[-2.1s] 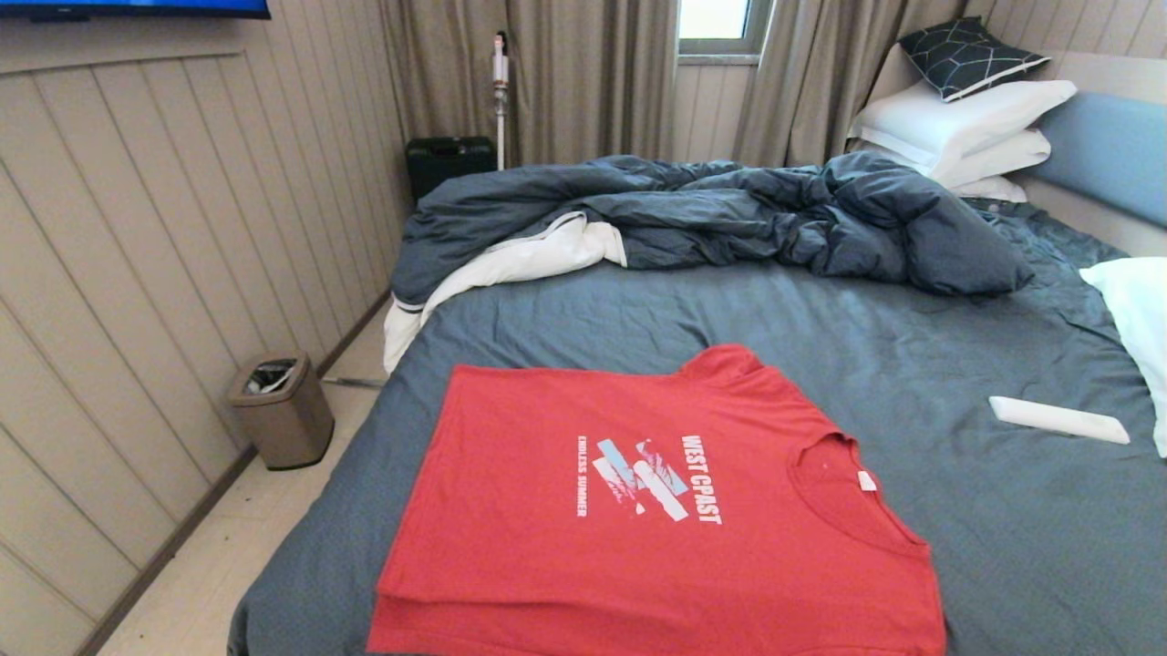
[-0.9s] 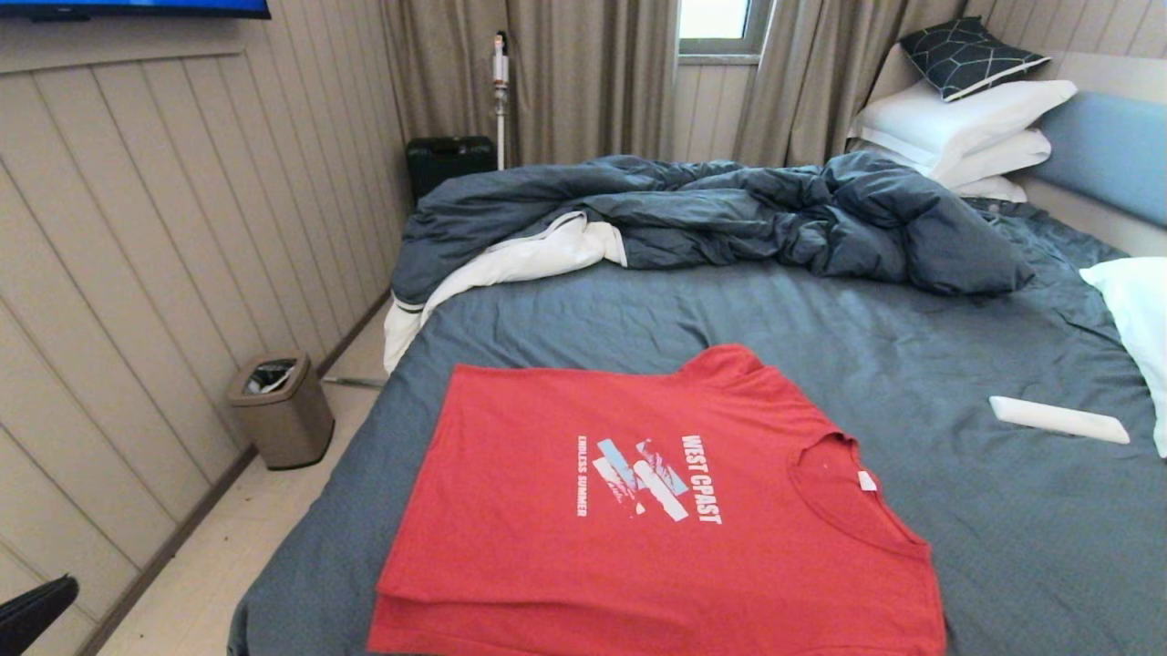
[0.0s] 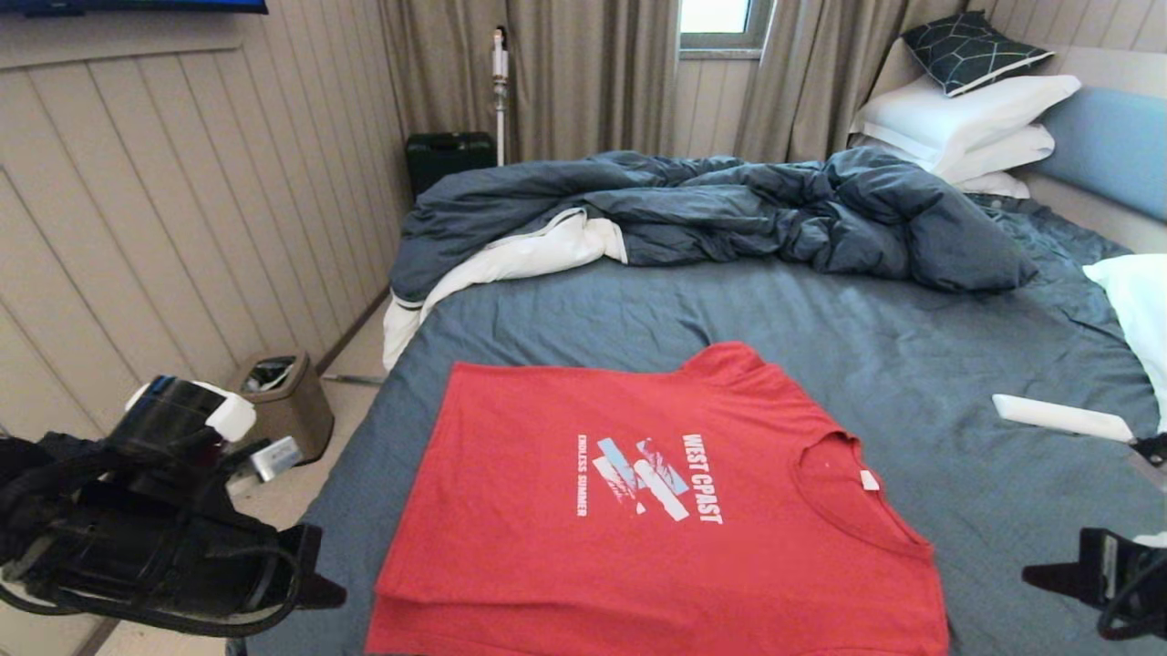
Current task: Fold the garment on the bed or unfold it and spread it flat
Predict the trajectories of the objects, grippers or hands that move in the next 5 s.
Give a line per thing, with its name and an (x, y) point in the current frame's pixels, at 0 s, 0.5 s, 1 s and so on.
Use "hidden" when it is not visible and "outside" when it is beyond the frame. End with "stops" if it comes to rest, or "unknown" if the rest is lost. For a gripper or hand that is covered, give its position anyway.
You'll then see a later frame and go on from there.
robot's left gripper: (313, 608) (331, 620) (332, 630) (342, 634) (359, 644) (356, 651) (364, 640) stops
robot's right gripper: (1053, 580) (1077, 564) (1085, 536) (1079, 502) (1086, 465) (1085, 467) (1081, 481) (1103, 486) (1113, 483) (1115, 480) (1117, 473)

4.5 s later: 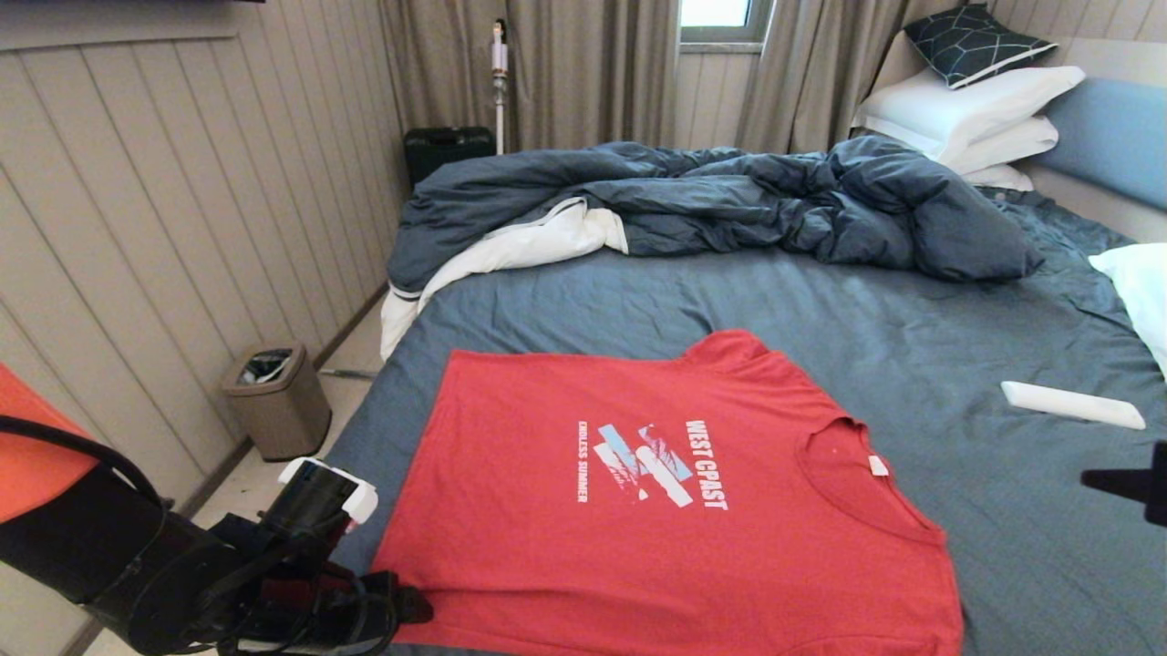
robot's left gripper: (366, 634) (369, 636) (371, 641) (378, 643) (375, 635) (380, 604) (381, 576) stops
robot's right gripper: (1115, 480) (1117, 474) (1116, 470) (1112, 472) (1095, 511) (1045, 570) (1025, 626) (1015, 625) (1022, 619) (1002, 631) (979, 618)

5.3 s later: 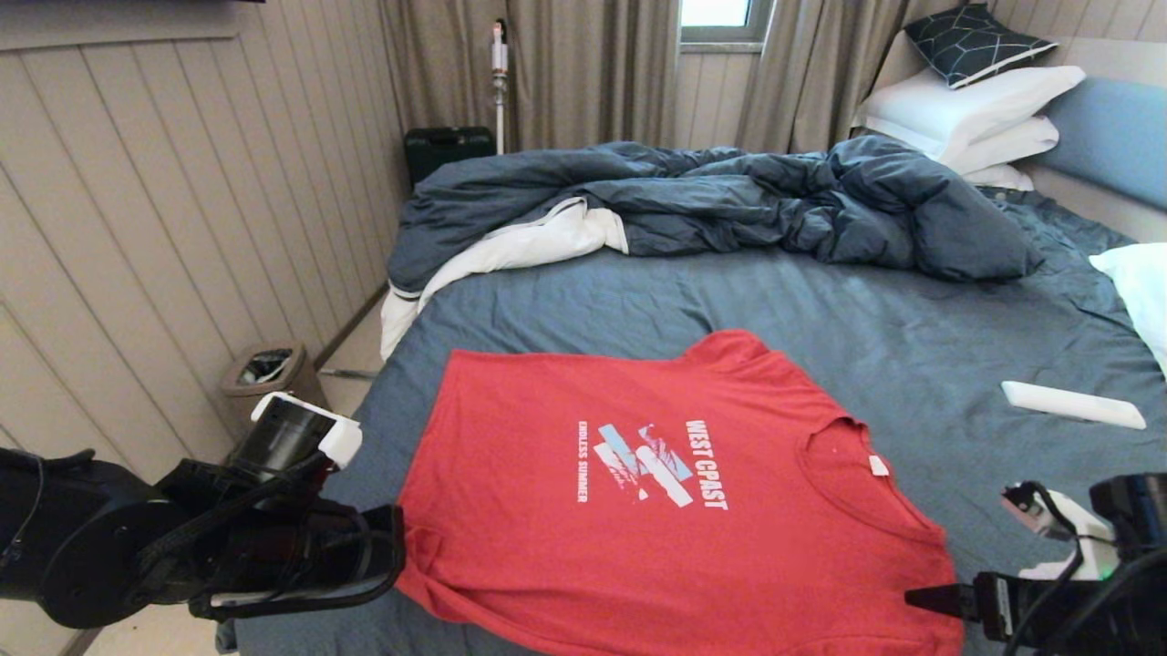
robot's left gripper: (380, 566) (380, 565) (379, 563) (382, 561) (352, 586) (320, 614) (314, 609) (298, 641) (334, 623) (341, 641) outside
robot's right gripper: (965, 612) (947, 608) (940, 606) (949, 618) (989, 644) outside (1046, 635) outside (1040, 650) (1042, 620) (1037, 595)

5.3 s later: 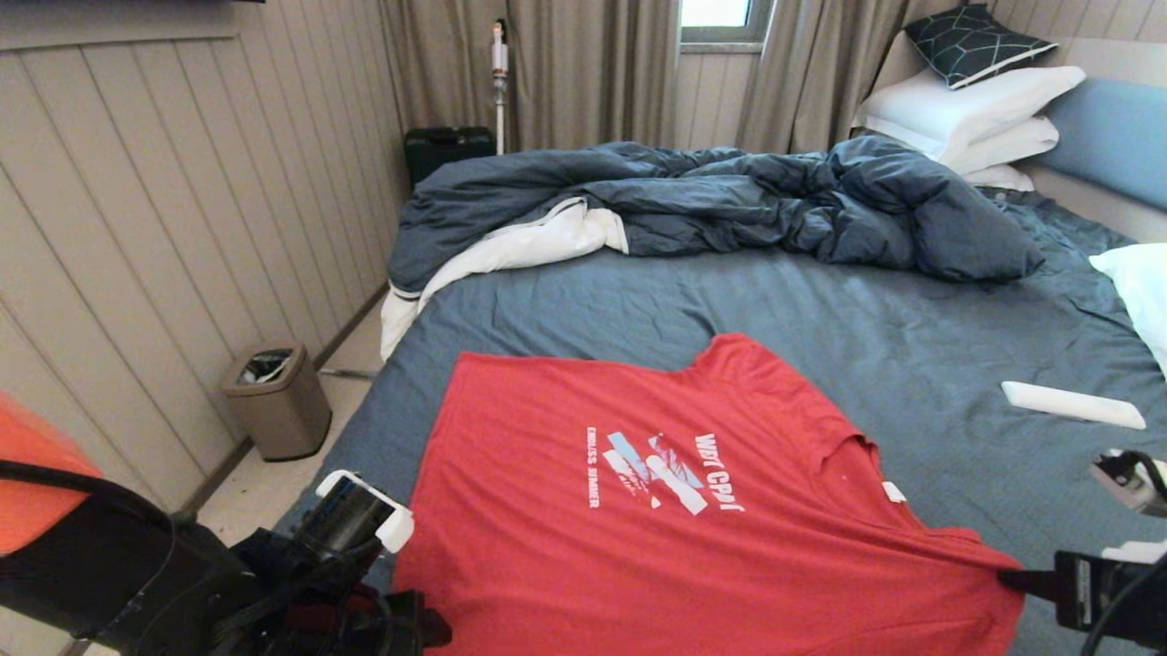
red printed T-shirt: (687, 527) (687, 527) (687, 526) (687, 525) (688, 524) (689, 524) (691, 523) (697, 516) (698, 501) (693, 490) (687, 483)
robot's left gripper: (388, 653) (406, 647) (406, 647) (407, 646) (408, 633) (384, 633) (386, 637) (416, 565) (422, 493) (427, 457) (435, 444)
robot's right gripper: (1028, 584) (1018, 579) (1018, 576) (1022, 571) (1022, 578) (1020, 582) (1021, 589) (1020, 546) (989, 505) (947, 472) (905, 461)

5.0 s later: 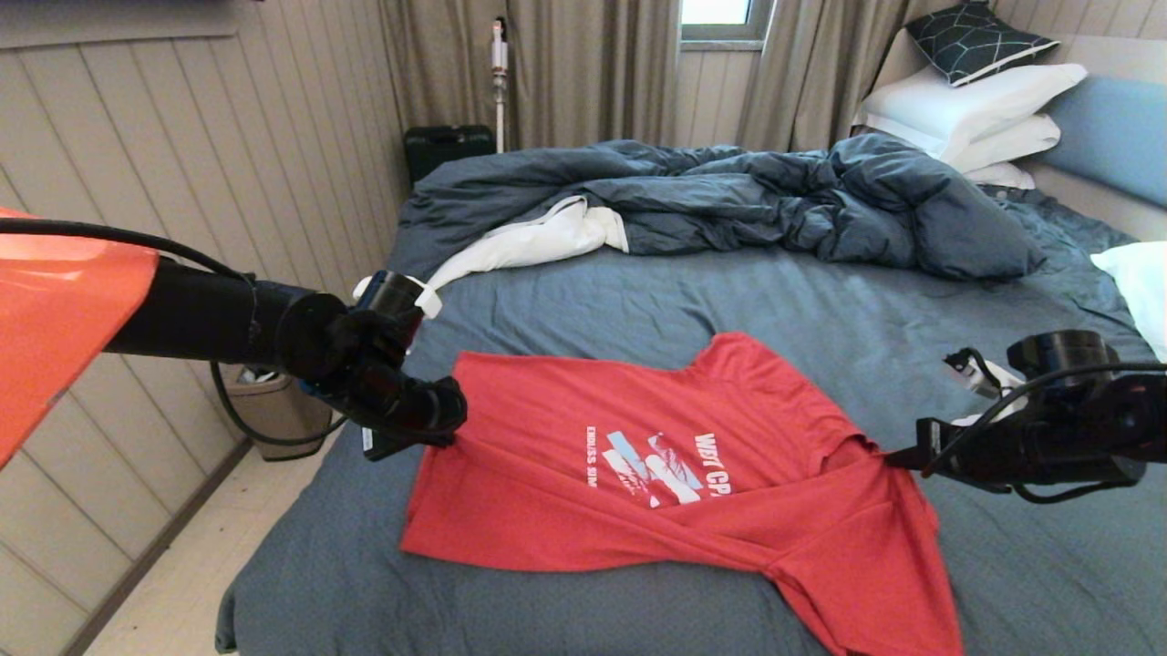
red printed T-shirt: (687, 483) (687, 483) (687, 483) (687, 483) (687, 483) (687, 483) (687, 483) (687, 483) (687, 483) (679, 476) (664, 464)
robot's left gripper: (435, 444) (442, 443) (420, 453) (372, 500) (320, 567) (269, 643) (266, 651) (275, 642) (278, 644) stops
robot's right gripper: (905, 461) (897, 461) (906, 469) (914, 467) (963, 522) (974, 599) (949, 609) (938, 610) (937, 617) (930, 543) (899, 443)

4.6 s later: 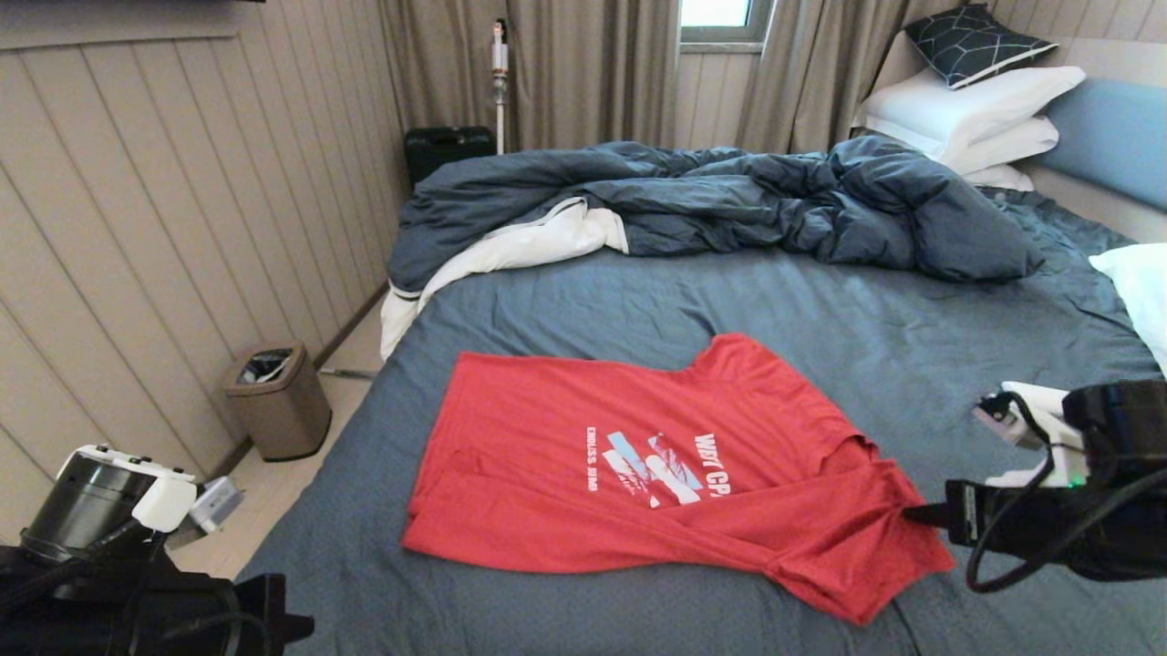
red printed T-shirt: (677, 474) (661, 462) (657, 455) stops
robot's left gripper: (281, 643) (284, 637) (286, 634) (289, 631) (289, 631) (289, 631) (288, 632) (304, 600) (343, 557) (414, 504) (442, 534)
robot's right gripper: (926, 517) (895, 434) (886, 416) (871, 398) (859, 409) (867, 401) (870, 399) (913, 442) (958, 520) (981, 536) (979, 549)

